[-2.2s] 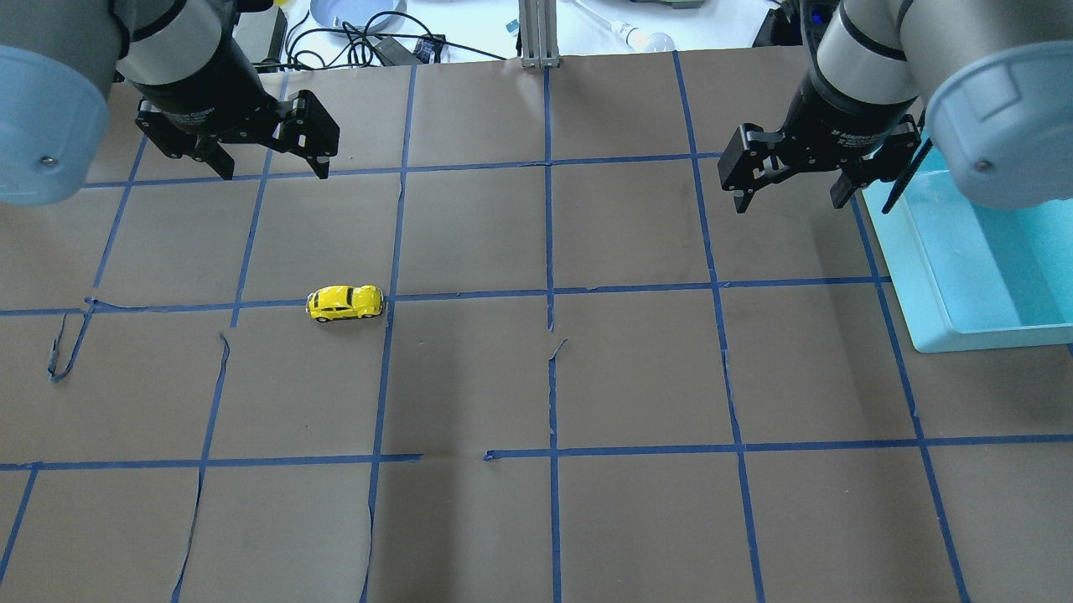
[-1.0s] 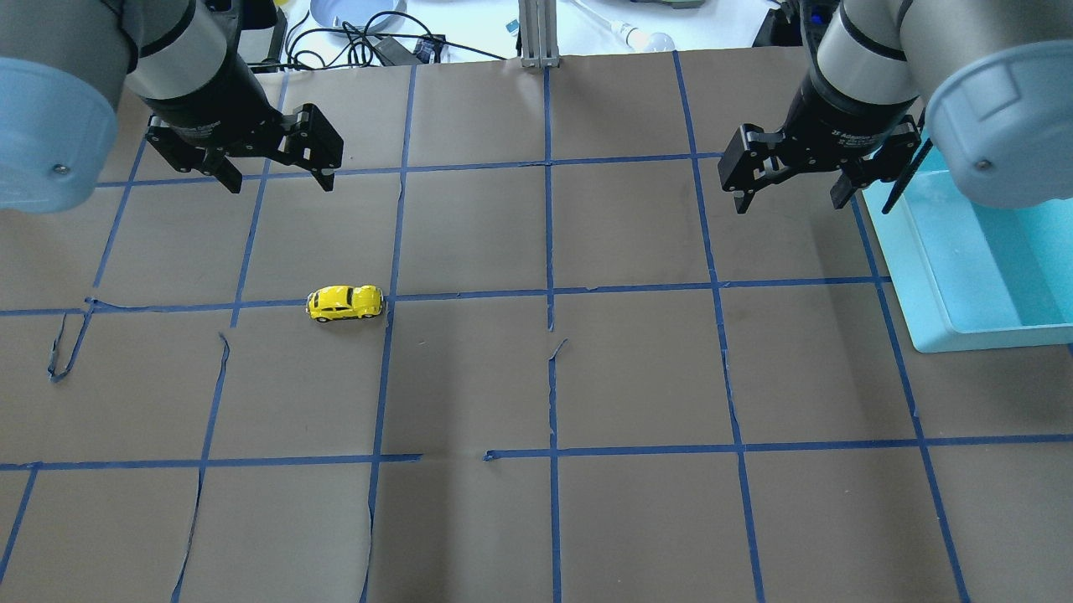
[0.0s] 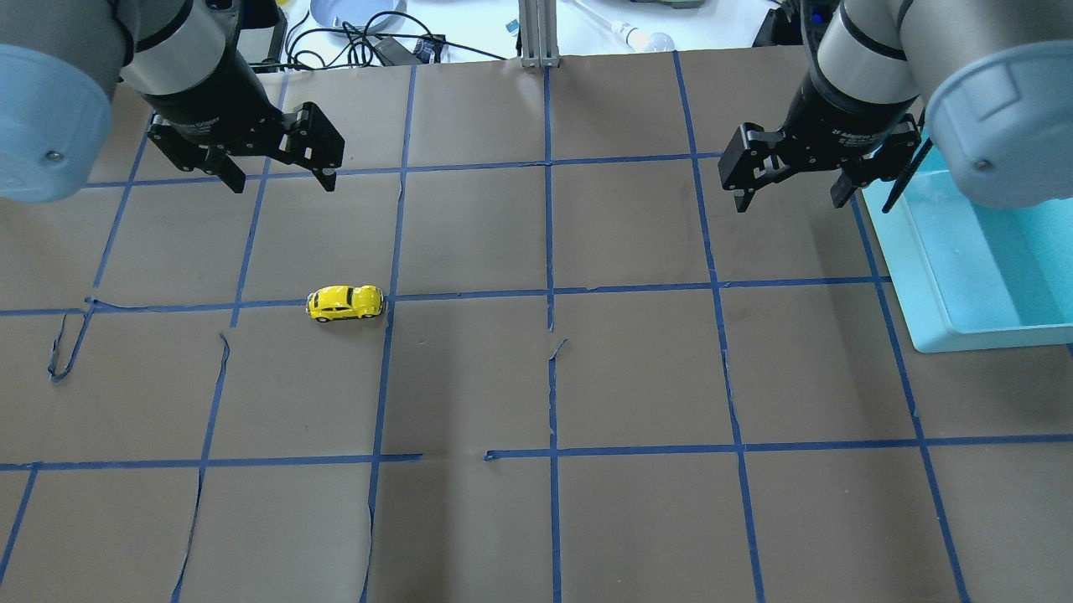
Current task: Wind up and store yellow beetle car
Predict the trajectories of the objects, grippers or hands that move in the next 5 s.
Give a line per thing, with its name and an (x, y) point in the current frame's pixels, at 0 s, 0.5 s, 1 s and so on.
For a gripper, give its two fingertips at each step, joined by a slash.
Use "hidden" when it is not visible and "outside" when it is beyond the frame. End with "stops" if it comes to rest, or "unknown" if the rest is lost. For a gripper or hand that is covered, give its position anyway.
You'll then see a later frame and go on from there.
robot's left gripper: (247, 187)/(330, 184) (248, 186)/(331, 183) (240, 183)/(323, 183) (236, 184)/(320, 185) (233, 184)/(317, 187) (240, 182)/(308, 214) (295, 230)/(319, 285) (332, 244)/(323, 302) (339, 256)/(322, 310) (348, 264)/(337, 315) (347, 268)/(341, 320)

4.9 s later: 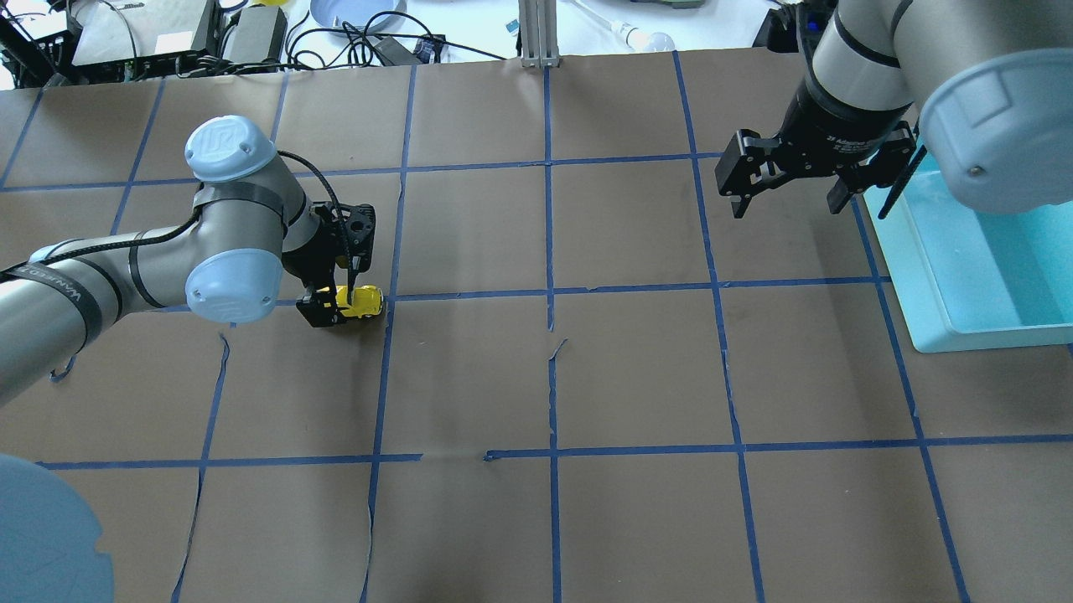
yellow beetle toy car: (345, 303) (345, 303) (345, 303) (345, 303) (344, 303) (322, 303) (290, 303) (263, 304) (250, 304) (284, 301) (429, 292)
robot's left gripper: (347, 268)/(341, 320) (343, 273)/(339, 322) (343, 281)/(339, 324) (346, 289)/(343, 327) (344, 291)/(343, 323) (323, 295)/(322, 319) (294, 294)/(292, 319) (263, 295)/(260, 320) (248, 297)/(245, 322) (244, 283)/(239, 331) (242, 278)/(238, 326)

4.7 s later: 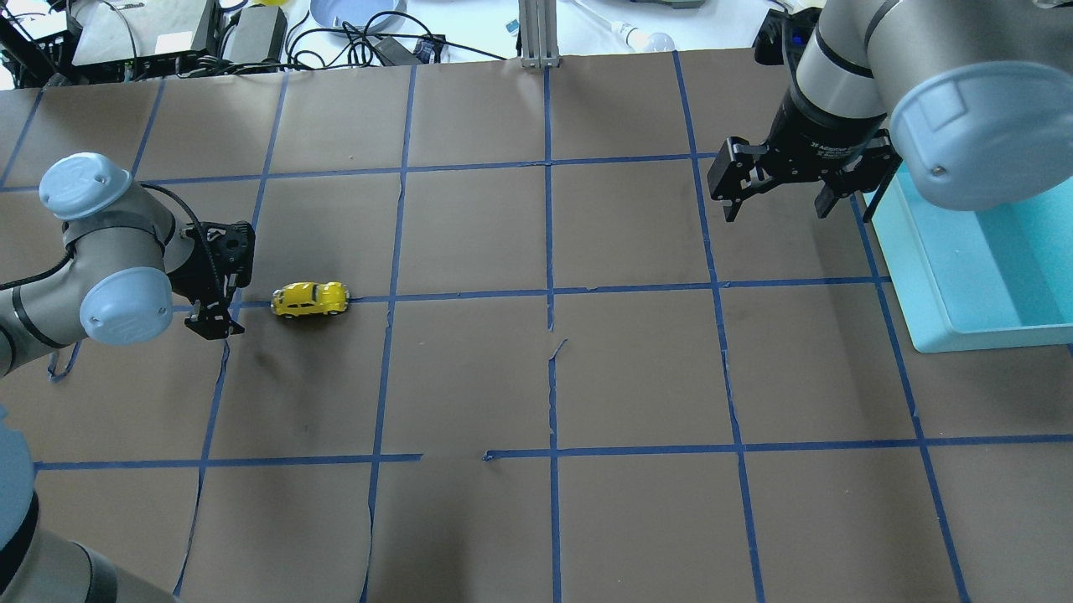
yellow beetle toy car: (310, 300) (489, 288) (644, 277) (797, 266) (842, 263) (842, 263) (842, 263) (842, 263) (838, 262) (834, 262) (829, 242)
robot's left gripper: (243, 282)/(239, 330) (245, 275)/(242, 323) (282, 240)/(292, 287) (303, 211)/(346, 251) (254, 207)/(334, 223) (233, 209)/(324, 211) (219, 176)/(310, 178) (224, 175)/(313, 182) (226, 173)/(312, 181) (219, 162)/(305, 168) (205, 126)/(294, 133)
robot's right gripper: (733, 214)/(817, 210) (731, 206)/(814, 201) (726, 203)/(808, 199) (730, 195)/(811, 191) (775, 195)/(848, 178) (824, 198)/(869, 152) (841, 238)/(858, 185) (839, 268)/(847, 216) (846, 280)/(854, 231) (843, 275)/(847, 250) (832, 265)/(836, 240)

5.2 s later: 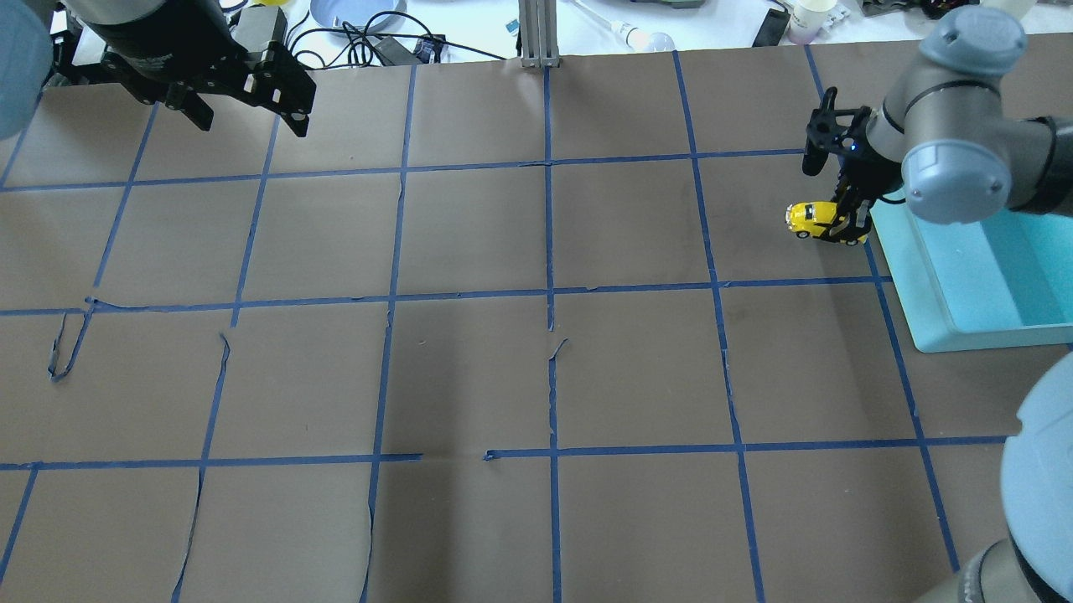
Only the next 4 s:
yellow beetle toy car: (827, 221) (914, 128) (979, 172) (975, 235) (962, 258) stops
robot's right gripper: (832, 237)/(835, 212) (917, 136)/(919, 108) (989, 182)/(987, 156) (990, 249)/(988, 224) (979, 255)/(977, 228) (1000, 221)/(1013, 169) (967, 186)/(1015, 143) (874, 161)/(954, 146) (776, 165)/(863, 173)

